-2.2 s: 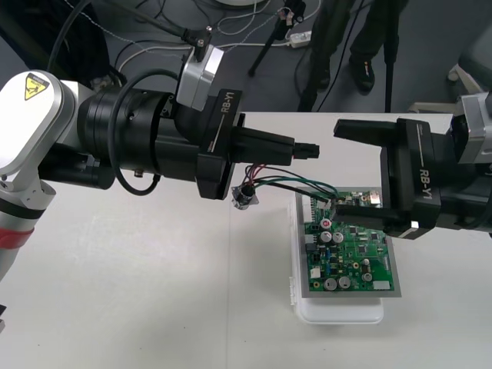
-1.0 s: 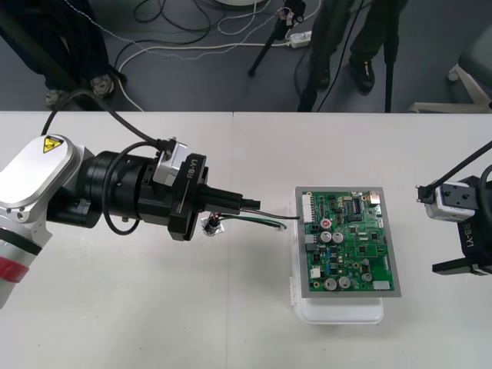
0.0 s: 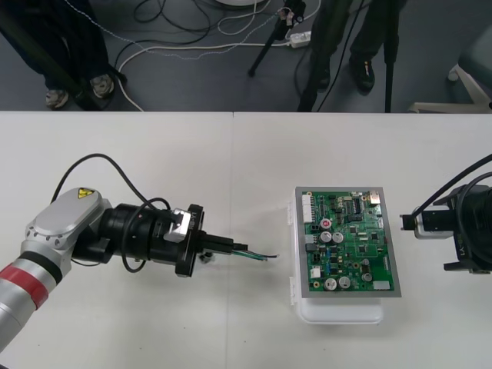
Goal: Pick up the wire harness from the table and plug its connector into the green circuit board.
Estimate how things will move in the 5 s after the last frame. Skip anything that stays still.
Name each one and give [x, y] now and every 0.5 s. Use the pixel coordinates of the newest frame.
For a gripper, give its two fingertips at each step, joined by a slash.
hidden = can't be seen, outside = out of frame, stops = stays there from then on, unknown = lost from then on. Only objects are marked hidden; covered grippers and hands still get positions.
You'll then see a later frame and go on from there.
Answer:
wire harness: [234, 252] [248, 257] [252, 258] [261, 249] [266, 248] stops
robot's left gripper: [228, 252]/[228, 251] [240, 256]/[240, 255] [251, 258]/[252, 256] [264, 249]/[265, 248] [276, 250]/[276, 249] [282, 250]/[282, 249] [284, 252]/[284, 250] stops
robot's right gripper: [446, 260]/[437, 207] [440, 263]/[424, 211] [420, 263]/[406, 213] [411, 266]/[401, 217] [402, 268]/[394, 220] [399, 272]/[390, 223] [395, 270]/[385, 222] stops

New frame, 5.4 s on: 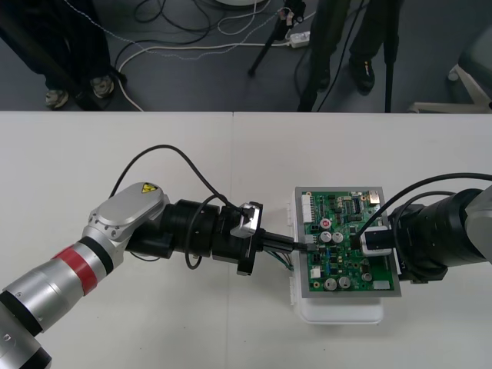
robot's left gripper: [287, 252]/[288, 251] [291, 253]/[291, 251] [293, 253]/[293, 251] [293, 257]/[294, 247] [289, 278]/[295, 227] [276, 270]/[281, 220] [244, 260]/[250, 212] [194, 259]/[206, 209] [130, 259]/[151, 207] [87, 280]/[114, 218] [66, 309]/[95, 238]
robot's right gripper: [394, 271]/[385, 222] [394, 272]/[385, 224] [393, 273]/[385, 224] [393, 273]/[385, 224] [395, 271]/[387, 223] [402, 267]/[396, 219] [436, 259]/[434, 211] [469, 250]/[470, 200] [461, 228]/[462, 175] [488, 236]/[479, 178] [485, 219]/[475, 159]

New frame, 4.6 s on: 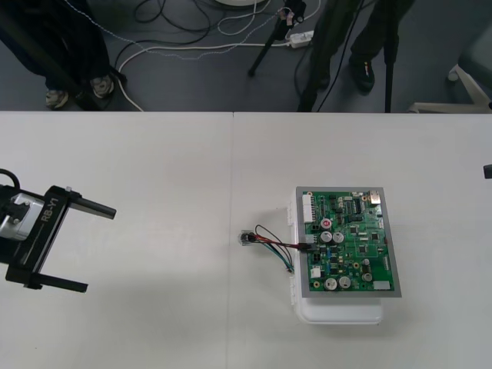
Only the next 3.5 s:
robot's left gripper: [81, 288]/[109, 223] [65, 310]/[95, 239] [71, 310]/[99, 239] stops
robot's right gripper: [490, 232]/[482, 174] [480, 222]/[469, 161] [471, 244]/[455, 177] [472, 267]/[454, 199] [477, 263]/[461, 198] stops

